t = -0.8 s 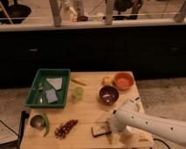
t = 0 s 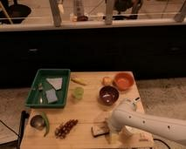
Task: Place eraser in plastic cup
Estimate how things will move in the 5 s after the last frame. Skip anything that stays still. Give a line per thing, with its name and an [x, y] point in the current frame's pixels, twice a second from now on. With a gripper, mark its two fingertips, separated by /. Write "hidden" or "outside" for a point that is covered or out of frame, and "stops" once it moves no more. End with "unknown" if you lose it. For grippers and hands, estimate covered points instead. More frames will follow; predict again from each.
whiteboard eraser: [103, 130] [103, 128] [103, 126] [103, 124] [102, 122] [102, 120] [102, 118] [102, 117] [102, 115] [100, 112] [99, 109]
robot's right gripper: [112, 143]/[106, 121] [109, 142]/[102, 122] [105, 136]/[102, 128] [104, 132]/[103, 130] [105, 129]/[104, 128] [105, 124]/[104, 123] [104, 121]/[103, 120] [103, 117]/[102, 116] [102, 114]/[102, 113] [101, 111]/[101, 110] [101, 108]/[100, 107]

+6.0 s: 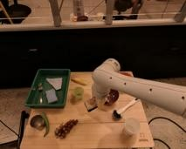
whiteboard eraser: [96, 103] [93, 101] [90, 99] [88, 97] [85, 95] [82, 93] [80, 91] [79, 90] stops
robot's right gripper: [96, 102]/[95, 101] [92, 99]/[91, 98] [88, 96]/[87, 95] [83, 94]/[83, 93] [81, 93]/[80, 92] [79, 92]/[79, 91] [78, 91]/[78, 91] [77, 91]/[77, 90] [77, 90]/[76, 89] stops

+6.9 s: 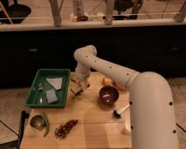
whiteboard eraser: [80, 88] [81, 87] [81, 87] [80, 87] [78, 88] [77, 87] stops
robot's right gripper: [80, 88]/[79, 87] [81, 88]/[80, 87] [81, 88]/[80, 87] [79, 88]/[78, 87] [77, 89]/[76, 88] [80, 92]/[72, 85] [82, 93]/[70, 83] [82, 93]/[70, 83] [82, 92]/[70, 82] stops

